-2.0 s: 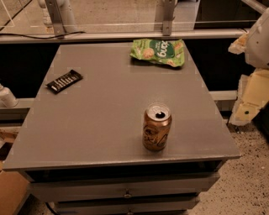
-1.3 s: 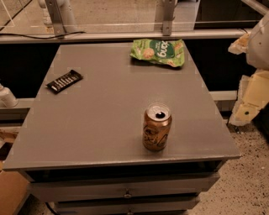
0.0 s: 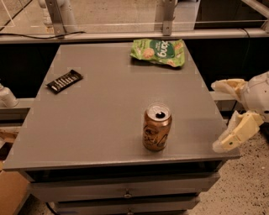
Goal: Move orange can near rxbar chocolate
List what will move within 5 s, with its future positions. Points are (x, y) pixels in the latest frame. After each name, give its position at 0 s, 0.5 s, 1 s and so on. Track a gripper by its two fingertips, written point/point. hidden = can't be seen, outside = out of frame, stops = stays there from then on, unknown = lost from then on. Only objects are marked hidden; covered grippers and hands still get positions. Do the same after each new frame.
orange can: (157, 127) (157, 127) (157, 127) (157, 127) (157, 127) (157, 127) (157, 127) (155, 120) (155, 114) (154, 110) (145, 105)
robot gripper: (212, 86)/(214, 148) (198, 90)/(199, 154) (183, 94)/(184, 161) (184, 94)/(184, 161) (185, 94)/(184, 160) (175, 97)/(173, 162) (165, 104)/(159, 155) (160, 108)/(154, 138) (159, 107)/(152, 130) (159, 103)/(151, 125) (149, 97)/(142, 120)

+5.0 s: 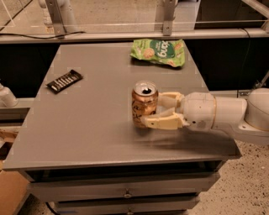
orange can: (145, 105) (125, 97) (111, 90) (100, 82) (92, 73) (85, 71) (77, 70) (75, 72) stops
robot gripper: (149, 97)/(142, 120) (131, 90)/(123, 111) (115, 84)/(107, 103) (103, 76)/(95, 94) (96, 68)/(88, 84) (88, 66)/(80, 81) (81, 65)/(73, 80) (78, 67)/(71, 81) (79, 68)/(71, 82) (79, 69)/(71, 83) (84, 68)/(72, 87)

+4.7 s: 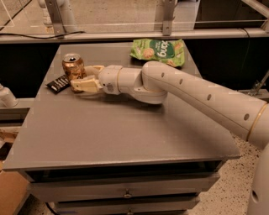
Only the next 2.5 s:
robot gripper: (79, 69)/(71, 83) (87, 67)/(73, 89) (96, 65)/(74, 95) (106, 63)/(81, 100) (123, 60)/(100, 100) (141, 61)/(122, 105)

